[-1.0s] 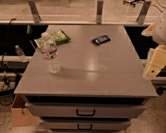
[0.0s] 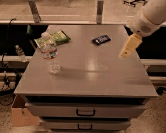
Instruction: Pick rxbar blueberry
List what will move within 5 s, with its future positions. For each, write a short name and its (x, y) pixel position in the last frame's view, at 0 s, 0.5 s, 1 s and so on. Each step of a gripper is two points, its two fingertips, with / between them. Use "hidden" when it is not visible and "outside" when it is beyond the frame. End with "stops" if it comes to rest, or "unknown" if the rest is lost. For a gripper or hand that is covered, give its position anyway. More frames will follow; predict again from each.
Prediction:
dark blue rxbar blueberry bar: (101, 40) (101, 40) (101, 40) (101, 40) (101, 40) (101, 40) (101, 40) (102, 39) (103, 38) (103, 38) (101, 35)
robot gripper: (121, 57)/(127, 25) (107, 51)/(116, 25) (101, 48)/(112, 25) (97, 46)/(110, 25) (93, 43)/(108, 26) (91, 42)/(106, 27) (92, 42)/(106, 30) (94, 41)/(105, 32) (95, 40)/(102, 35) (97, 39)/(100, 35) (94, 37)/(97, 34)

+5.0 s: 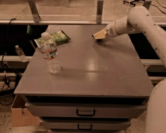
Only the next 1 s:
dark blue rxbar blueberry bar: (101, 35) (99, 23) (95, 14)
robot gripper: (94, 37)/(97, 34) (93, 25)/(97, 20) (89, 16)/(94, 8)

